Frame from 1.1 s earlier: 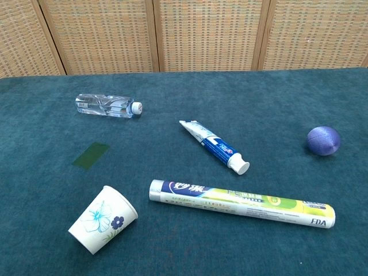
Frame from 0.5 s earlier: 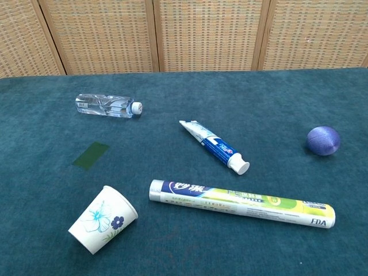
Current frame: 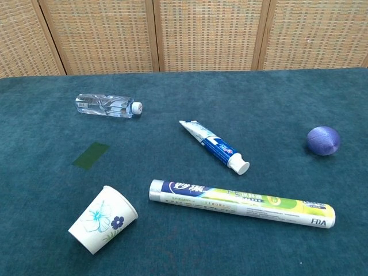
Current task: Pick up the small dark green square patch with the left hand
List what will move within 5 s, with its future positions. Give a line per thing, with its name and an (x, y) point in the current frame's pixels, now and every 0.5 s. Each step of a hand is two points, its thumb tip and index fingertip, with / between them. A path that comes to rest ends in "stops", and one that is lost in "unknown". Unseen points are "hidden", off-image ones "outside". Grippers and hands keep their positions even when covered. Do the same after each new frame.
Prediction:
left robot hand: outside outside (7, 157)/(35, 100) (41, 171)/(79, 115) (60, 170)/(96, 120) (72, 172)/(107, 124) (78, 171)/(111, 124) (80, 168)/(112, 124) (85, 158)/(112, 118) (88, 142)/(111, 107) (82, 145)/(105, 115)

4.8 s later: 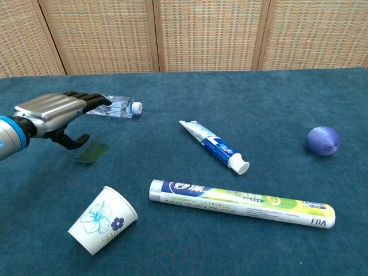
small dark green patch: (93, 153) (93, 154) (92, 154) (92, 154) (93, 153) (92, 152) (91, 150) (92, 145) (98, 129) (103, 105) (105, 88)
left robot hand: (88, 136)/(110, 103) (74, 159)/(96, 132) (69, 162)/(83, 147) (74, 165)/(84, 153) (75, 160)/(81, 155) (75, 156)/(78, 154) (76, 152)/(79, 149) (82, 140)/(84, 138) (90, 120)/(92, 118) (92, 96)/(96, 89) (90, 79)/(97, 66)

